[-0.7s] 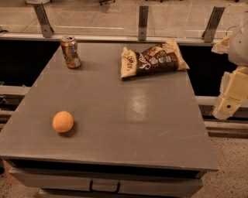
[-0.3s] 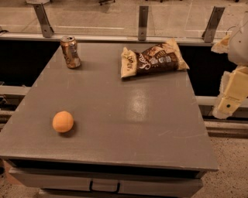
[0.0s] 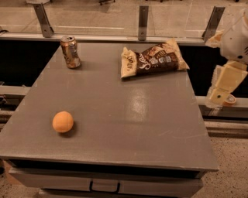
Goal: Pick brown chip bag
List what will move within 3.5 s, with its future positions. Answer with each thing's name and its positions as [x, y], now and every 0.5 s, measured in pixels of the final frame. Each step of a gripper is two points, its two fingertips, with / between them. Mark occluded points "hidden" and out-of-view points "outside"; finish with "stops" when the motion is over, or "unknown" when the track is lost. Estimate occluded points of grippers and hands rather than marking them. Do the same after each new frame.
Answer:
brown chip bag: [153, 60] [153, 60] [153, 60] [153, 59] [152, 58] [148, 54] [143, 50] [140, 47]
robot gripper: [210, 106]/[207, 44] [191, 86]/[195, 35] [178, 77]/[184, 35] [169, 73]/[174, 40] [159, 69]/[163, 45] [155, 55]/[157, 37] [151, 41]/[152, 29] [149, 32]/[148, 24]

